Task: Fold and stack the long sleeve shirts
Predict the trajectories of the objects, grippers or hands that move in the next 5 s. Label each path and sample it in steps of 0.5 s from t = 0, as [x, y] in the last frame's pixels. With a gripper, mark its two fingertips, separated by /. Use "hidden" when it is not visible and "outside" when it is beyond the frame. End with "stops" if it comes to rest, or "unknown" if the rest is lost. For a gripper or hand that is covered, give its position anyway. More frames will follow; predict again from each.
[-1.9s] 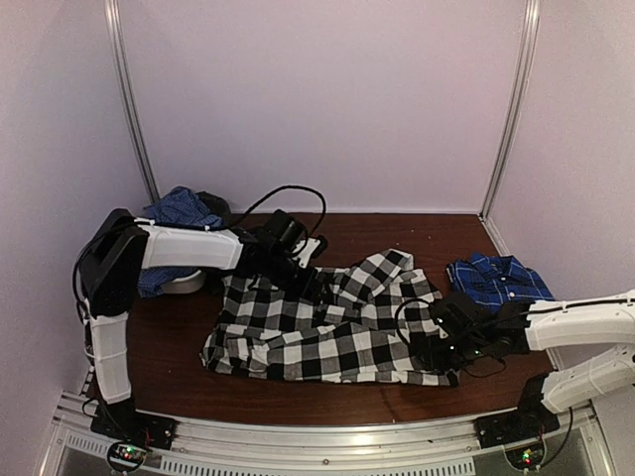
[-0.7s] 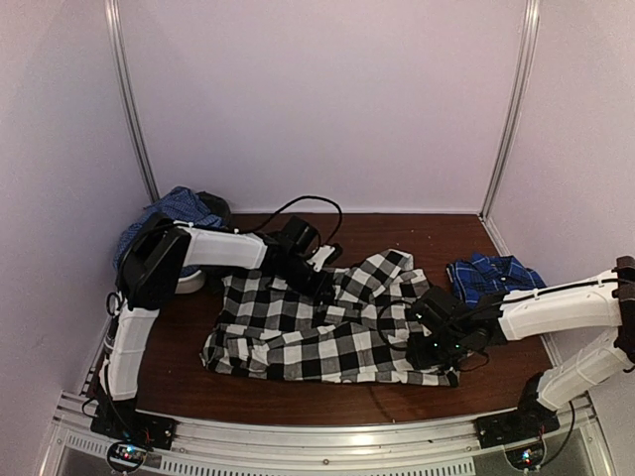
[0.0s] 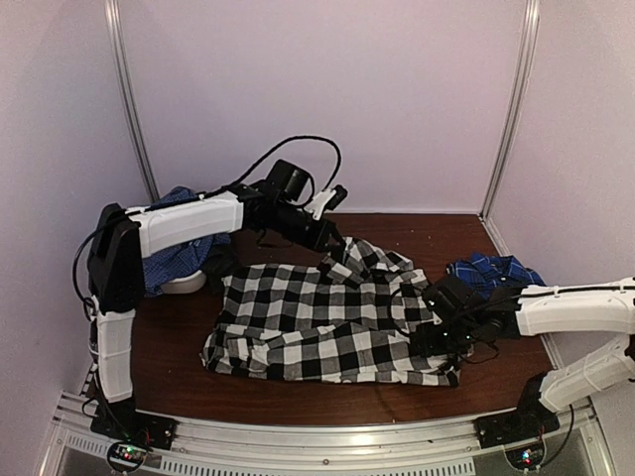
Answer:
left gripper: [342, 248]/[345, 244] [347, 234]/[349, 230] [353, 228]/[353, 224] [352, 227]/[353, 223] [351, 227]/[352, 223] [351, 227]/[352, 223] [351, 227]/[352, 223] [351, 227]/[352, 223] [352, 228]/[353, 224] stops
right gripper: [417, 354]/[411, 341] [424, 319]/[417, 306] [423, 297]/[412, 281] [426, 301]/[414, 286] [425, 302]/[414, 288] [423, 302]/[413, 289] [422, 302]/[412, 290] [421, 303]/[411, 290] [420, 302]/[409, 289] [418, 298]/[408, 284] [415, 295]/[406, 280]

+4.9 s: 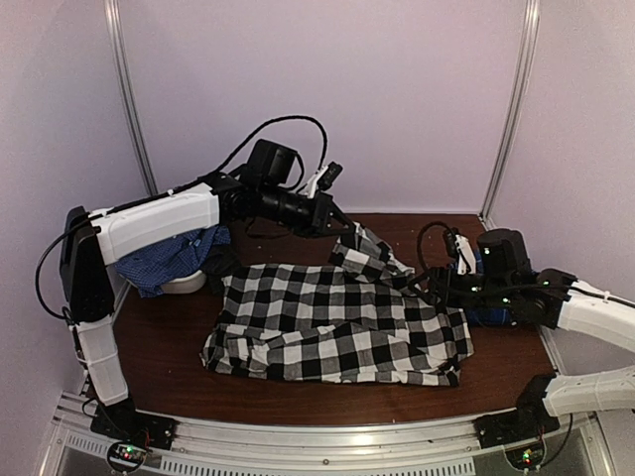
left gripper: [355, 231]/[356, 227] [359, 227]/[359, 223] [363, 224]/[363, 220] [364, 224]/[364, 219] [363, 226]/[363, 221] [361, 217]/[361, 214] [310, 206]/[310, 201] [281, 250]/[287, 243] [258, 269]/[267, 264] [253, 270]/[260, 266] [257, 266]/[263, 262]
right gripper: [418, 298]/[408, 284] [406, 282]/[397, 268] [394, 265]/[386, 252] [384, 259]/[378, 247] [379, 253]/[377, 248] [395, 247]/[394, 242] [417, 217]/[416, 212] [418, 213]/[417, 208] [418, 213]/[417, 209] [418, 217]/[417, 213] [421, 220]/[420, 215]

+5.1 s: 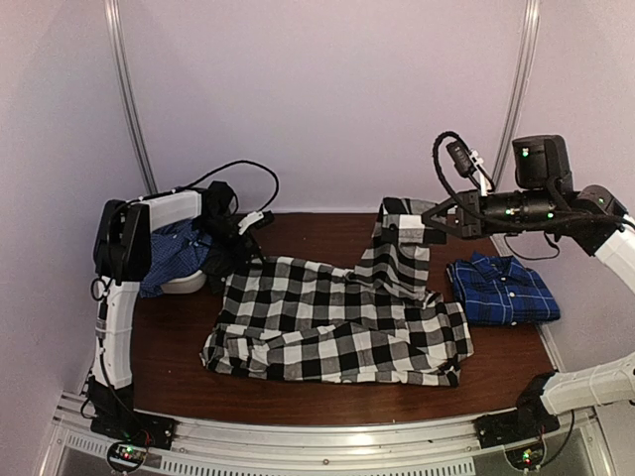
black and white checkered shirt: [342, 310] [342, 310] [342, 310] [343, 307] [343, 304] [344, 305] [345, 306] [347, 312] [350, 319] [350, 325] [347, 329]
left gripper: [258, 265]/[264, 261] [258, 266]/[262, 263] [259, 265]/[263, 262] [255, 257]/[259, 254] [252, 252]/[255, 249] [252, 261]/[256, 258] [252, 271]/[257, 267] [249, 292]/[255, 288] [251, 315]/[257, 311] [248, 324]/[255, 319] [250, 318]/[261, 312]
right gripper: [422, 220]/[421, 215] [426, 220]/[425, 216] [428, 218]/[427, 214] [437, 208]/[436, 204] [446, 194]/[445, 189] [448, 191]/[447, 187] [450, 189]/[449, 185] [458, 204]/[457, 200] [469, 229]/[468, 225] [475, 255]/[474, 251] [472, 278]/[471, 274]

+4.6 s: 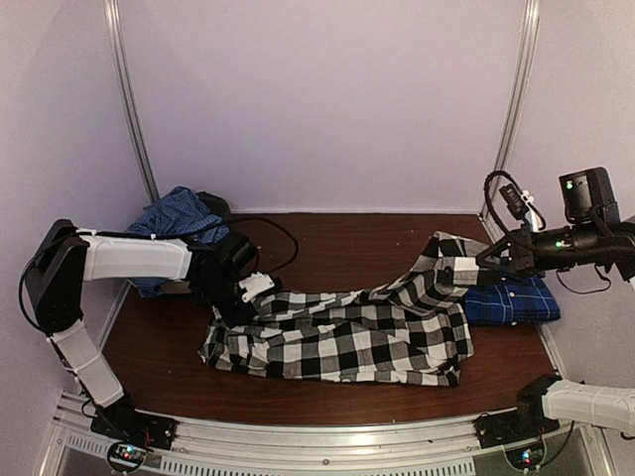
black and white checkered shirt: [350, 326] [346, 330] [342, 334] stops
left gripper: [247, 324]/[254, 319] [251, 316]/[263, 310] [255, 308]/[273, 300] [267, 303]/[290, 293] [312, 314]/[341, 301] [368, 340]/[388, 326] [403, 331]/[415, 314] [404, 333]/[417, 317] [406, 332]/[416, 319] [400, 328]/[407, 321] [392, 335]/[398, 330]
right gripper: [476, 262]/[475, 258] [470, 284]/[469, 280] [464, 307]/[463, 303] [454, 322]/[452, 318] [430, 304]/[429, 300] [425, 301]/[424, 297] [425, 301]/[424, 297] [425, 301]/[424, 297] [426, 304]/[424, 295] [435, 289]/[429, 276] [442, 280]/[436, 267]

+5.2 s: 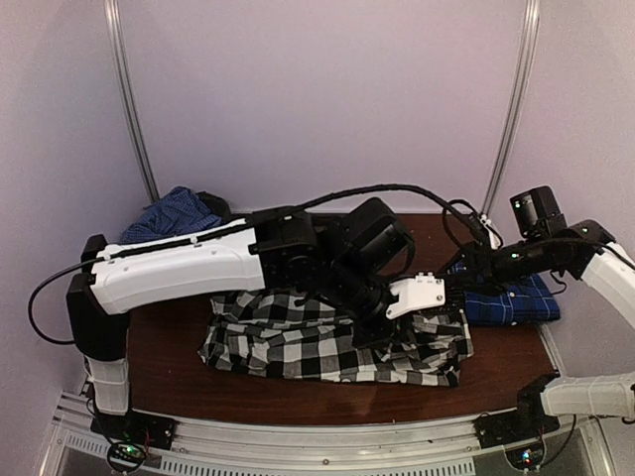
left gripper: [393, 344]/[399, 339] [409, 363]/[415, 358] [350, 296]/[355, 291] [311, 281]/[315, 276] [294, 282]/[298, 277] [281, 300]/[285, 295] [271, 305]/[275, 300] [263, 319]/[267, 314] [261, 321]/[270, 313] [254, 307]/[272, 294] [264, 325]/[276, 315]
right gripper: [443, 288]/[437, 274] [441, 294]/[434, 281] [443, 290]/[435, 279] [438, 304]/[429, 294] [431, 305]/[422, 295] [427, 309]/[418, 300] [424, 311]/[415, 302] [422, 312]/[413, 304] [423, 312]/[414, 304] [428, 306]/[418, 298] [425, 329]/[417, 320]

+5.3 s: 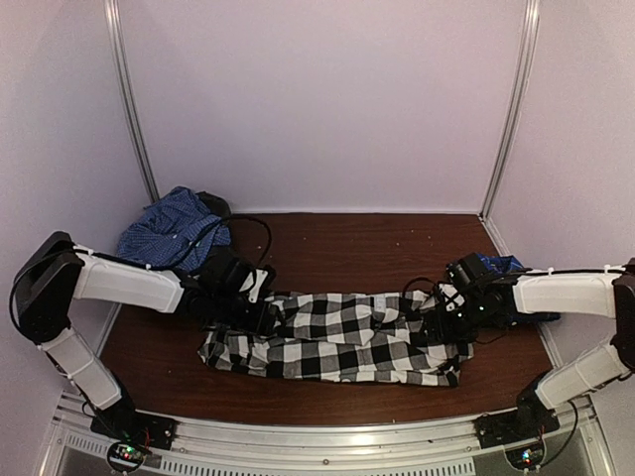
black and white checkered shirt: [337, 337] [330, 325] [334, 322] [339, 323] [339, 323] [340, 324] [344, 325] [357, 319] [368, 314] stops
left gripper: [270, 336]/[278, 327] [268, 346]/[275, 338] [295, 356]/[303, 347] [314, 360]/[325, 348] [299, 352]/[314, 336] [294, 360]/[306, 346] [300, 378]/[311, 364] [317, 378]/[330, 362] [328, 375]/[342, 358] [317, 369]/[334, 351] [303, 356]/[321, 337]
right gripper: [424, 343]/[416, 333] [405, 316]/[398, 306] [398, 289]/[390, 278] [400, 273]/[391, 261] [400, 282]/[391, 268] [381, 307]/[373, 296] [377, 304]/[370, 293] [385, 292]/[378, 281] [396, 280]/[389, 268] [393, 287]/[385, 274] [395, 304]/[386, 290]

